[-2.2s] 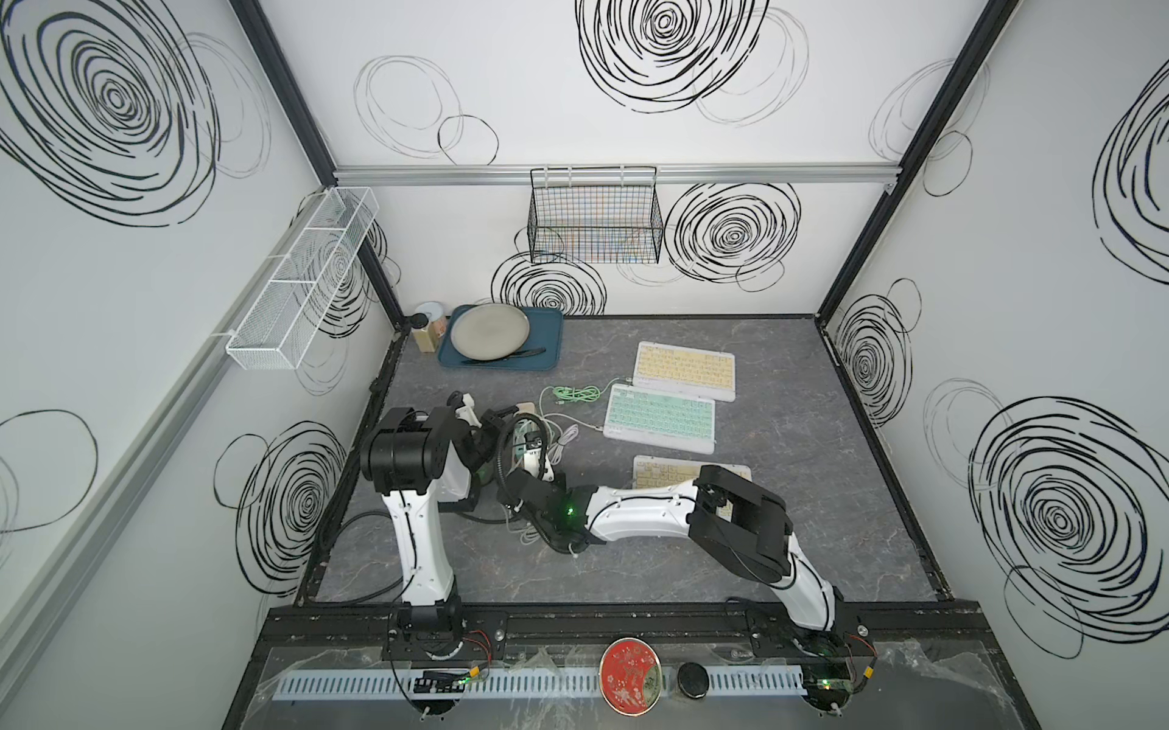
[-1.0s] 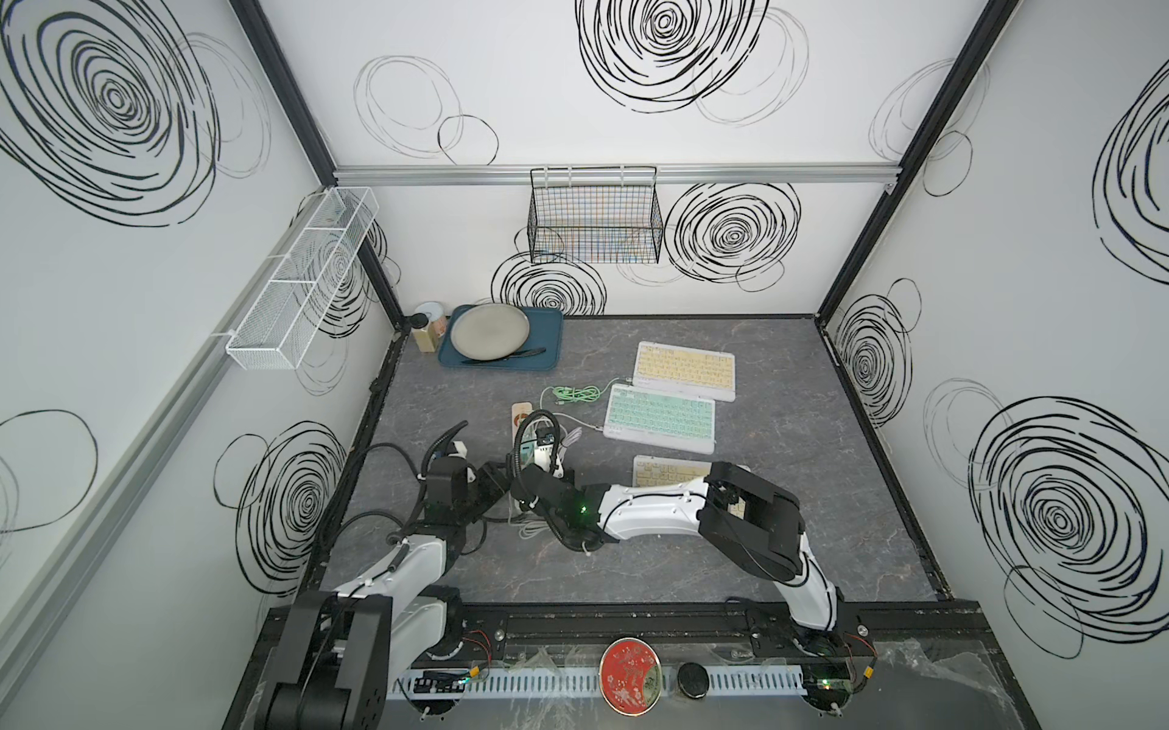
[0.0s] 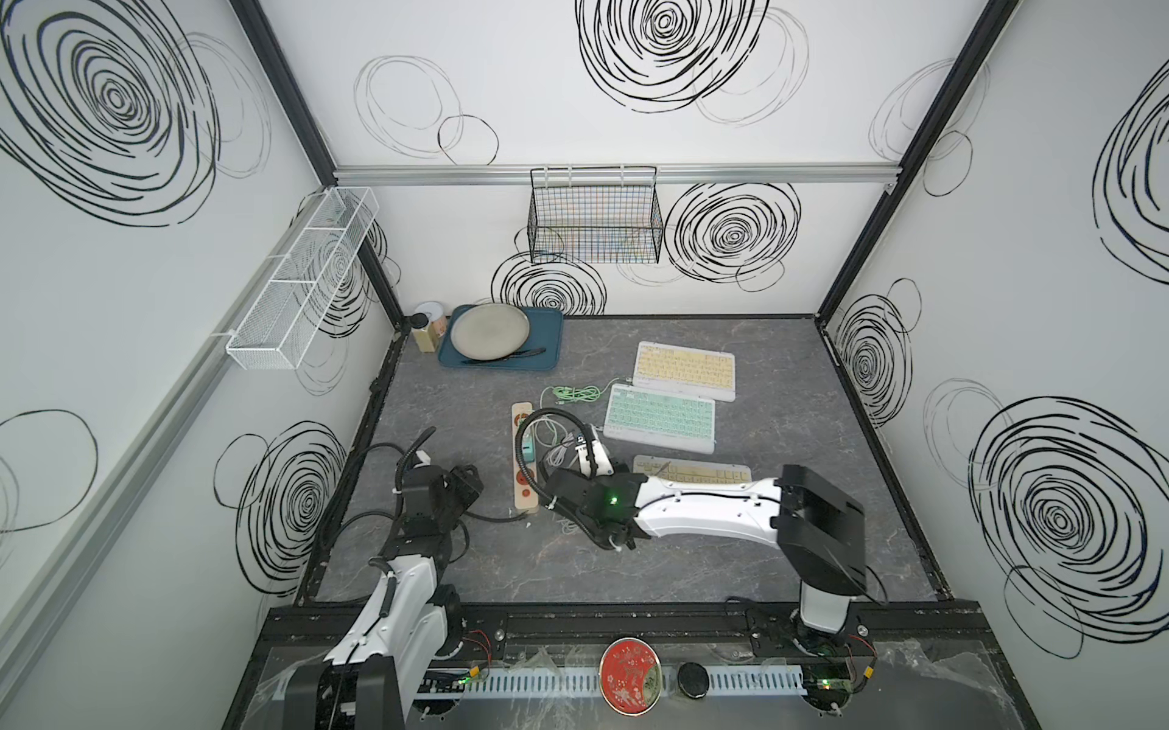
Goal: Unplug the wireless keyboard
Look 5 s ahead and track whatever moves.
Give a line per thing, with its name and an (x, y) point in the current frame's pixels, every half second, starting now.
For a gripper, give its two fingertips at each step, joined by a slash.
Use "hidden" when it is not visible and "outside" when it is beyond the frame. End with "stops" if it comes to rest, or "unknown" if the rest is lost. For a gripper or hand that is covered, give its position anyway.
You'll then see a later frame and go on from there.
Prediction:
left gripper: (482, 484)/(473, 465) (484, 487)/(475, 470) (484, 487)/(475, 469) (509, 474)/(504, 453) (533, 462)/(533, 436) (603, 480)/(609, 457) (613, 468)/(616, 454) (601, 454)/(604, 444) stops
right gripper: (546, 487)/(563, 478) (516, 511)/(528, 497) (511, 516)/(522, 500) (555, 488)/(569, 474) (599, 460)/(616, 449) (657, 452)/(671, 438) (667, 446)/(680, 429) (676, 438)/(690, 421) (687, 436)/(701, 419) stops

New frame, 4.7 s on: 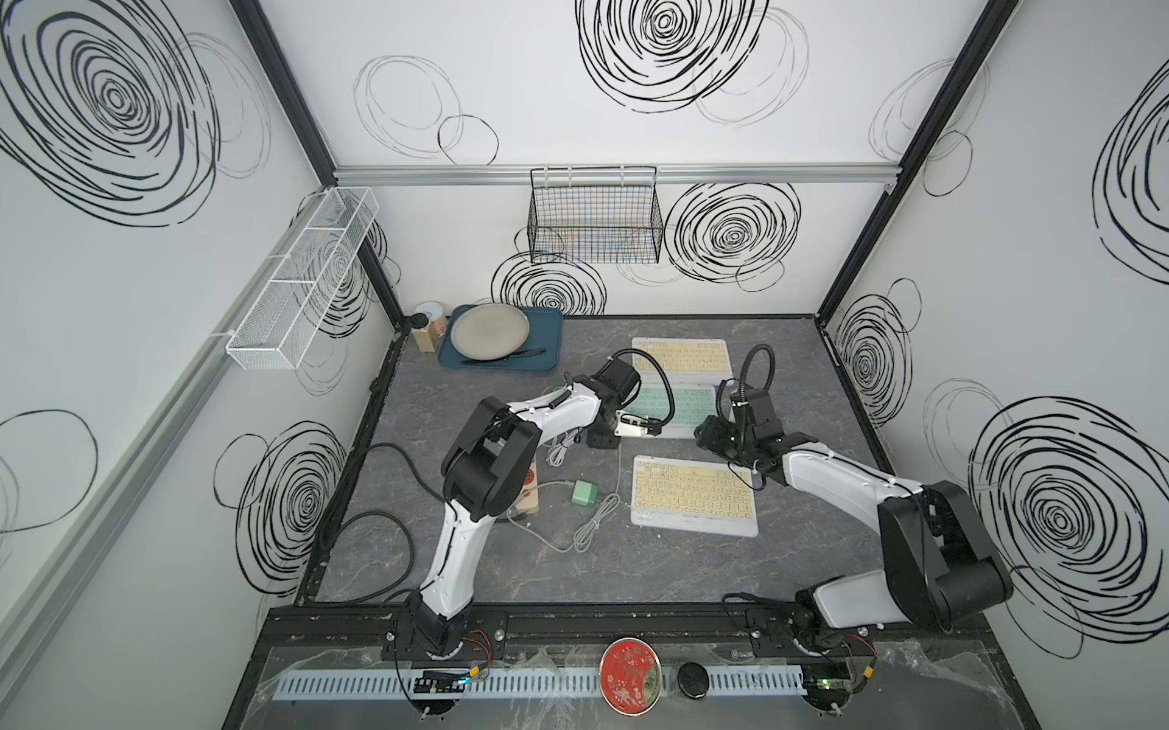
mint green keyboard: (665, 409) (665, 409) (665, 409) (667, 411) (667, 411) (667, 412) (671, 415) (679, 420) (686, 426) (690, 430) (695, 435)
left gripper: (603, 445)/(606, 438) (601, 445)/(605, 438) (602, 438)/(606, 431) (603, 434)/(606, 427) (597, 433)/(601, 425) (599, 434)/(602, 427) (603, 437)/(607, 429) (610, 440)/(614, 433) (617, 446)/(620, 439) (622, 452)/(626, 445) (627, 461)/(631, 454)
right gripper: (694, 434)/(709, 418) (697, 436)/(712, 419) (706, 435)/(720, 417) (714, 433)/(729, 416) (718, 433)/(732, 416) (716, 434)/(731, 418) (713, 437)/(730, 422) (697, 443)/(722, 433) (678, 445)/(701, 433) (678, 450)/(698, 436) (674, 460)/(694, 444)

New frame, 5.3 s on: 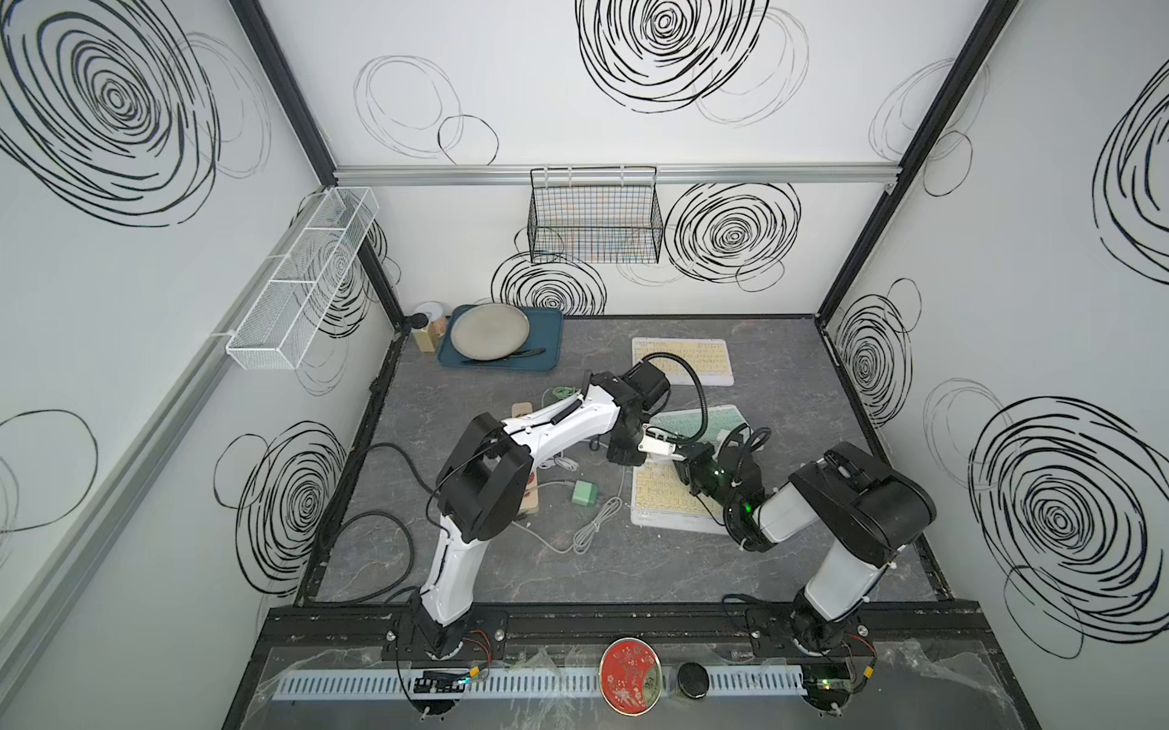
mint green keyboard: (698, 436) (699, 436) (702, 437) (704, 438) (705, 438) (705, 438) (707, 407) (711, 398) (717, 396) stops
right gripper: (674, 460)/(694, 445) (672, 456)/(694, 444) (671, 450)/(693, 442) (670, 446)/(692, 442) (670, 442)/(691, 442) (669, 440)/(689, 442) (673, 431)/(686, 421) (676, 430)/(687, 416) stops

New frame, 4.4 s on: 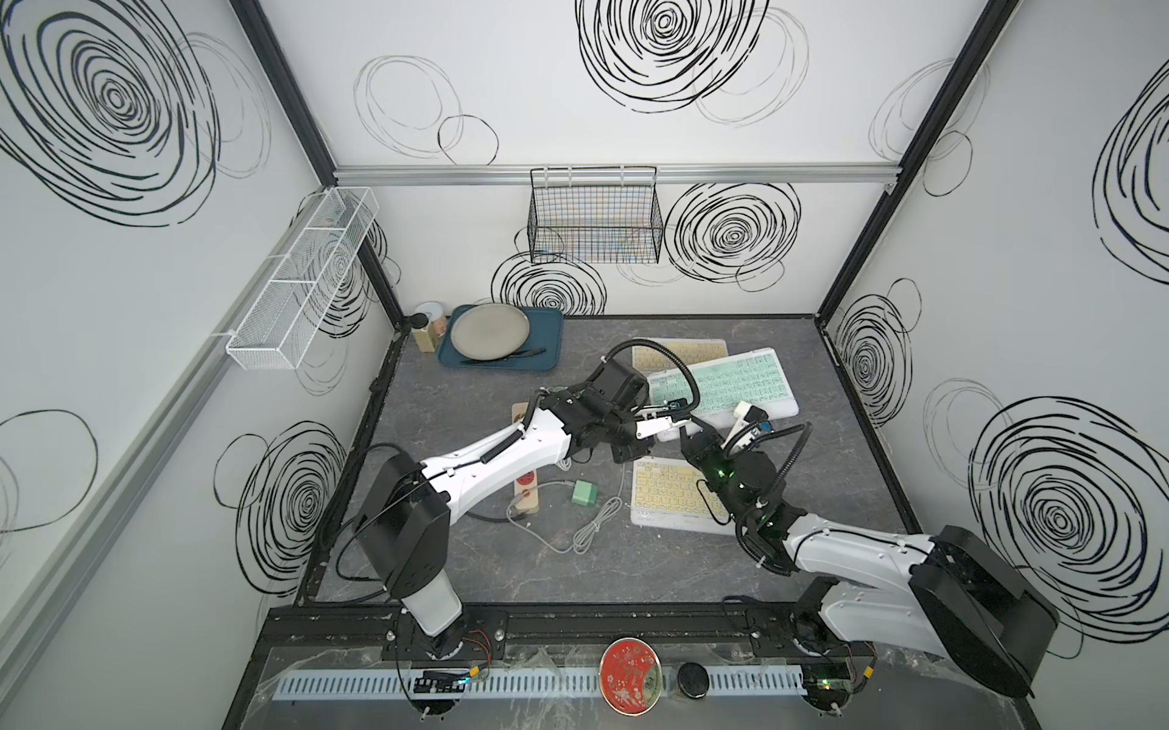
mint green keyboard: (722, 394) (725, 395) (728, 396) (734, 397) (740, 400) (762, 408) (773, 412) (756, 417) (737, 421) (720, 416) (709, 411)
left gripper: (639, 454)/(643, 447) (642, 454)/(645, 447) (644, 454)/(648, 447) (650, 456)/(653, 448) (653, 457)/(657, 450) (642, 456)/(645, 449) (629, 452)/(633, 445) (626, 446)/(631, 438) (609, 445)/(619, 429) (564, 452)/(570, 424) (527, 455)/(521, 424)
right gripper: (681, 433)/(690, 416) (684, 434)/(694, 417) (686, 434)/(697, 418) (693, 434)/(703, 418) (701, 436)/(709, 419) (716, 440)/(723, 422) (723, 441)/(728, 422) (710, 440)/(715, 423) (696, 440)/(700, 425) (683, 431)/(686, 417) (669, 421)/(672, 405)

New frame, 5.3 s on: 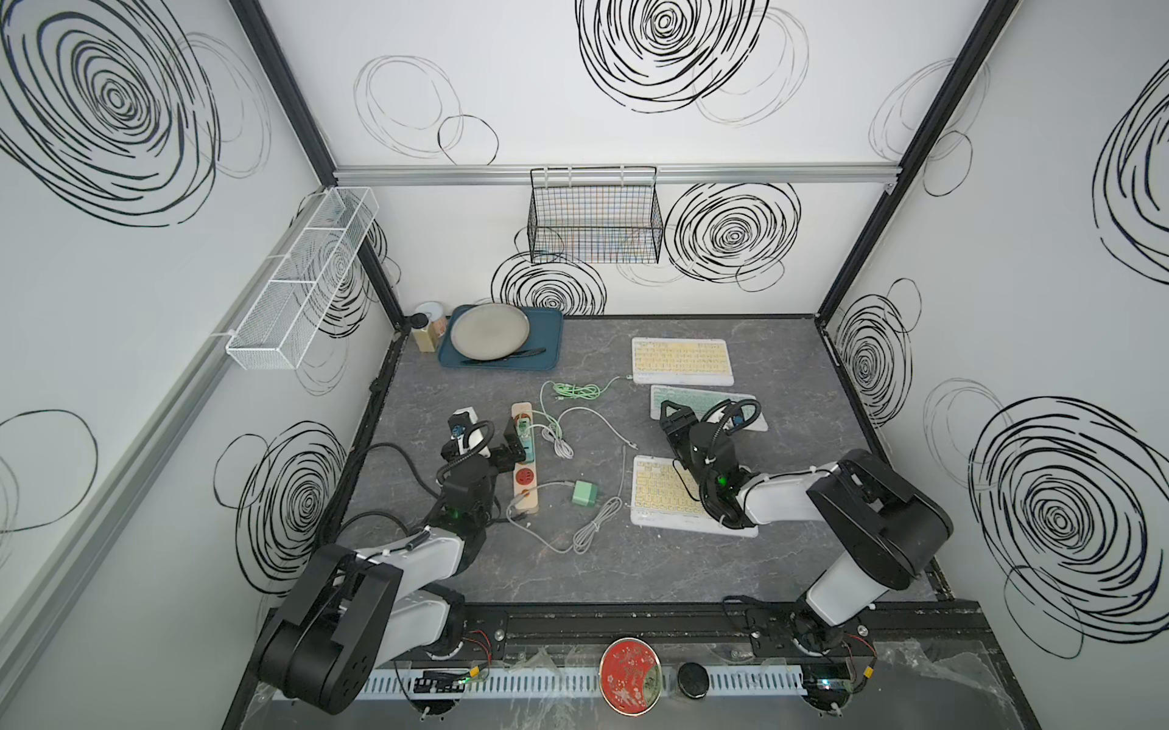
left gripper: (521, 454)/(511, 422) (522, 454)/(511, 421) (522, 454)/(511, 420) (519, 454)/(508, 420) (518, 454)/(507, 420) (502, 451)/(486, 417) (491, 447)/(472, 418) (492, 447)/(473, 419) (493, 447)/(476, 418) (487, 450)/(469, 422) (478, 454)/(459, 426)
right gripper: (663, 418)/(667, 401) (636, 402)/(639, 379) (597, 372)/(597, 339) (564, 374)/(559, 343) (543, 387)/(536, 358) (523, 410)/(524, 386) (501, 449)/(519, 434) stops

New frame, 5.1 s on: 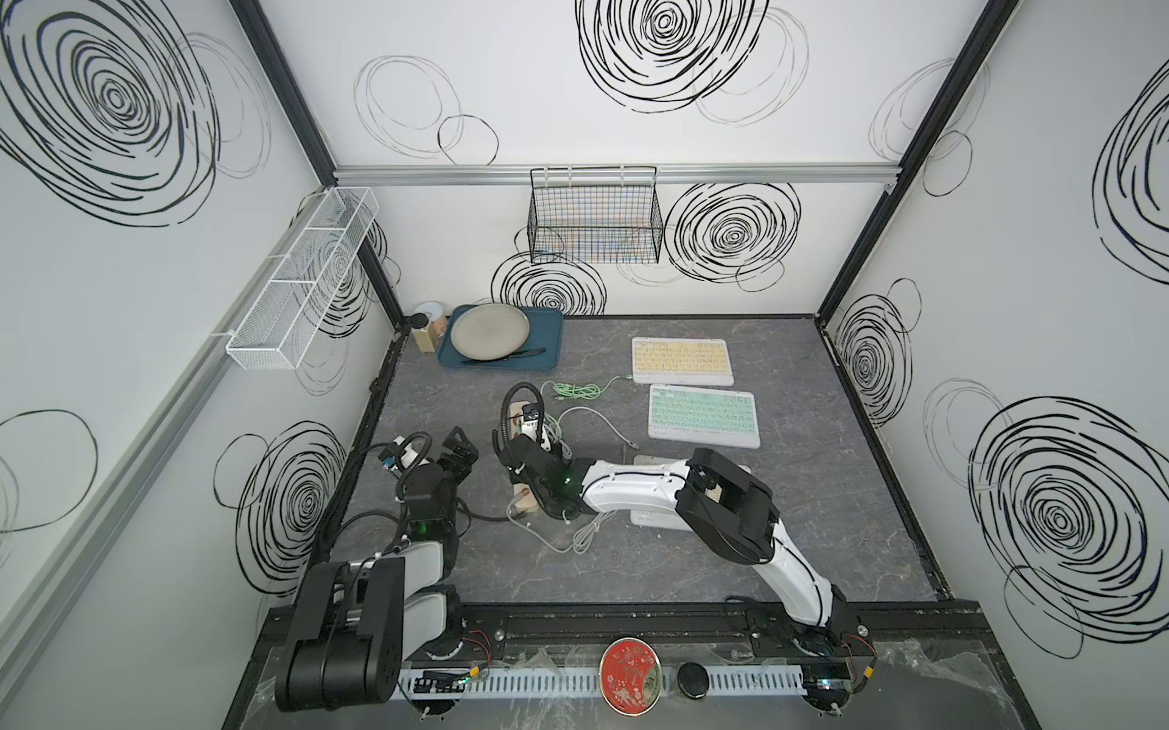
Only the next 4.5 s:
left gripper: (477, 454)/(457, 427) (484, 453)/(469, 425) (504, 461)/(495, 438) (499, 448)/(493, 425) (484, 427)/(482, 403) (486, 405)/(484, 383) (499, 398)/(501, 378) (508, 396)/(513, 378) stops

